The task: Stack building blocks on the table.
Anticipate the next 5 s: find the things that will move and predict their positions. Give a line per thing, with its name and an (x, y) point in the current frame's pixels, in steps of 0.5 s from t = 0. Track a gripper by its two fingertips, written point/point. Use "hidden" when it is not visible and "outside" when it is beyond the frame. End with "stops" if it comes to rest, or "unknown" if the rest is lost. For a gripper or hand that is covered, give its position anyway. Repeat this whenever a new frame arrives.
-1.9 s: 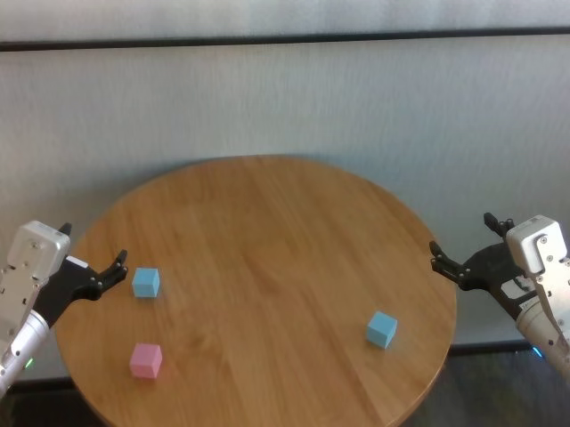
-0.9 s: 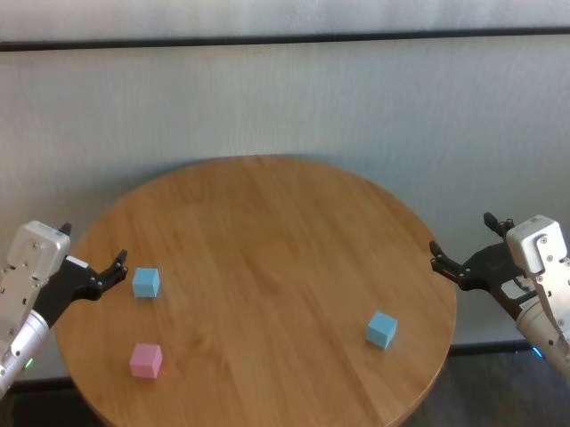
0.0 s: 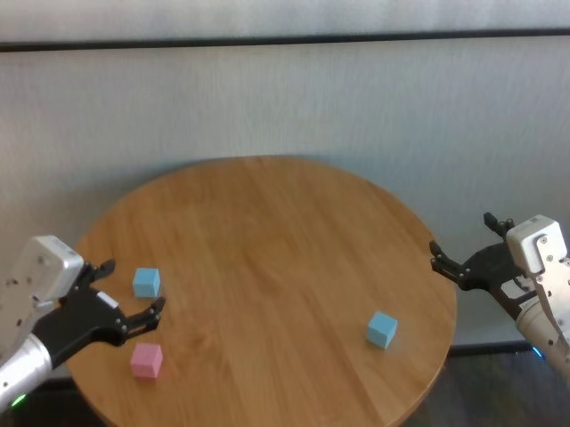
robot's left gripper: (104, 255)/(153, 286) (110, 304)/(161, 329) (129, 333)/(181, 356) (134, 337)/(187, 358) (128, 334)/(181, 354) (128, 334)/(181, 354) (127, 337)/(178, 357) (125, 335)/(176, 355) (124, 334)/(175, 353) (128, 335)/(173, 352) (136, 338)/(166, 349)

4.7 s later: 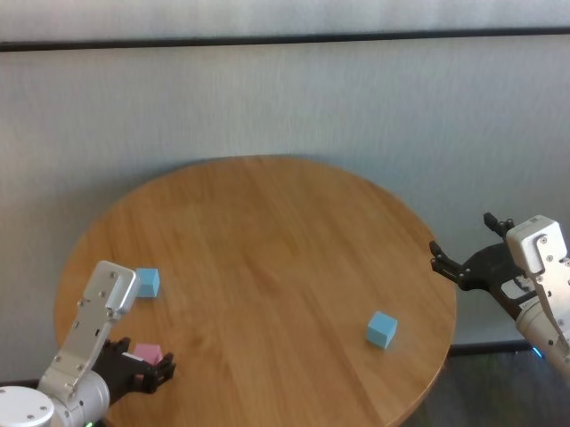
pink cube: (146, 360) (146, 359) (149, 358) (193, 340) (238, 322) (269, 325) (266, 328) (266, 332) (268, 336) stops
robot's left gripper: (131, 336)/(170, 351) (138, 339)/(163, 349) (152, 329)/(172, 339) (190, 304)/(209, 316) (244, 294)/(261, 308) (271, 303)/(287, 318) (272, 307)/(288, 323) (271, 306)/(288, 324) (266, 301)/(293, 328) (239, 264)/(280, 297) (154, 213)/(208, 238)

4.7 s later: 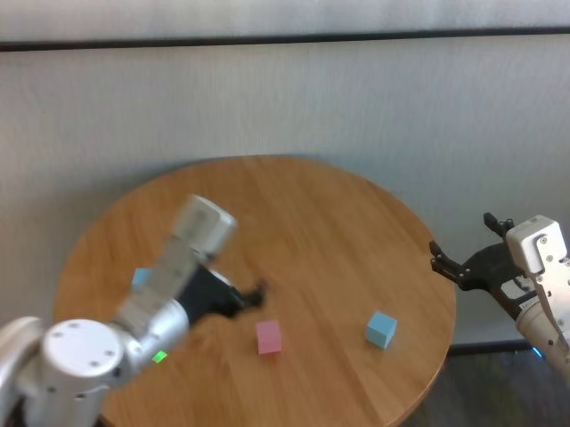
robot's left gripper: (210, 241)/(257, 271) (128, 206)/(184, 228) (117, 205)/(175, 226) (123, 207)/(179, 228) stops
robot's right gripper: (432, 240)/(482, 215) (432, 240)/(482, 215) (414, 252)/(462, 226) (379, 283)/(422, 256) (367, 311)/(406, 282) (366, 334)/(403, 302) (367, 338)/(404, 308) (366, 334)/(402, 305) (361, 332)/(397, 305) (359, 332)/(395, 305) (362, 329)/(391, 307)

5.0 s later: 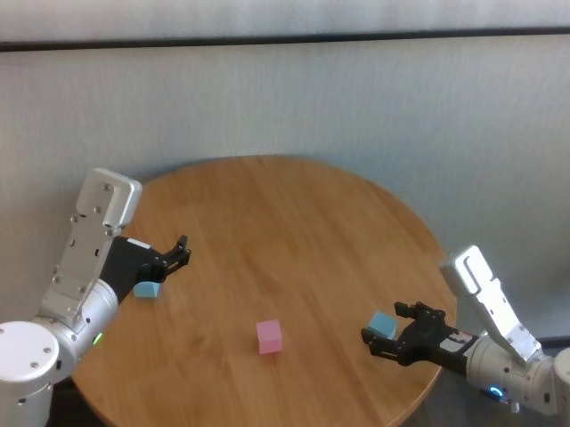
light blue cube: (381, 329) (382, 328) (352, 307) (322, 286) (285, 298) (274, 303) (275, 311) (273, 318) stops
robot's right gripper: (362, 329)/(391, 307) (366, 322)/(384, 308) (351, 298)/(365, 287) (307, 287)/(320, 275) (273, 296)/(286, 283) (262, 302)/(275, 289) (261, 310)/(274, 297) (259, 318)/(272, 305) stops

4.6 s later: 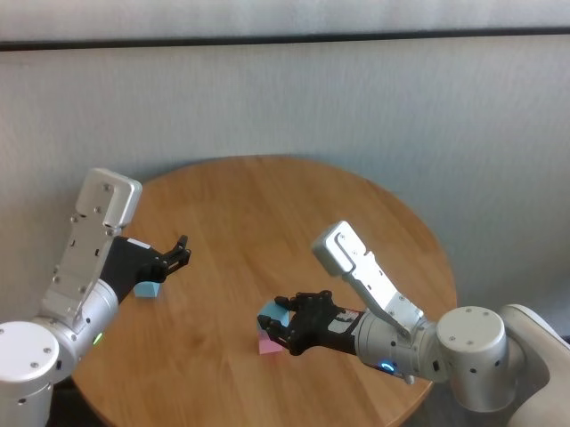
robot's left gripper: (127, 208)/(183, 230) (127, 208)/(183, 230) (127, 208)/(183, 230) (127, 208)/(183, 230) (127, 208)/(183, 230) (127, 208)/(183, 230) (127, 208)/(183, 230) (127, 208)/(183, 230) (128, 209)/(184, 231) (135, 228)/(191, 245) (130, 244)/(186, 255)
robot's right gripper: (259, 317)/(271, 303) (259, 318)/(271, 305) (257, 321)/(269, 308) (256, 322)/(268, 309) (253, 323)/(270, 306) (249, 324)/(275, 297) (259, 297)/(295, 264) (289, 264)/(330, 230) (298, 256)/(339, 222) stops

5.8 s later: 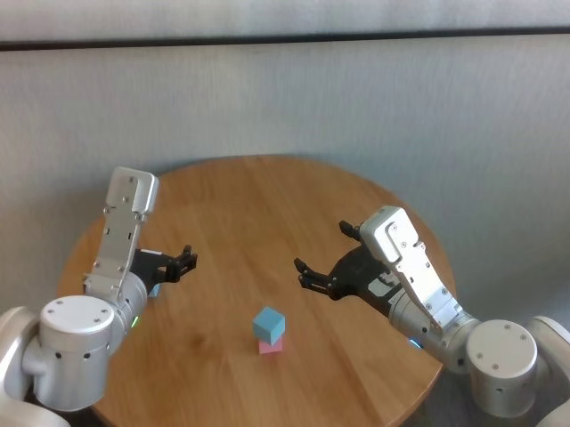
robot's left gripper: (130, 233)/(183, 244) (124, 240)/(177, 251) (122, 250)/(176, 259) (125, 250)/(178, 257) (123, 251)/(175, 259) (123, 255)/(174, 263) (121, 262)/(172, 270) (121, 266)/(171, 274) (126, 268)/(175, 278) (129, 269)/(174, 278) (134, 270)/(166, 276)

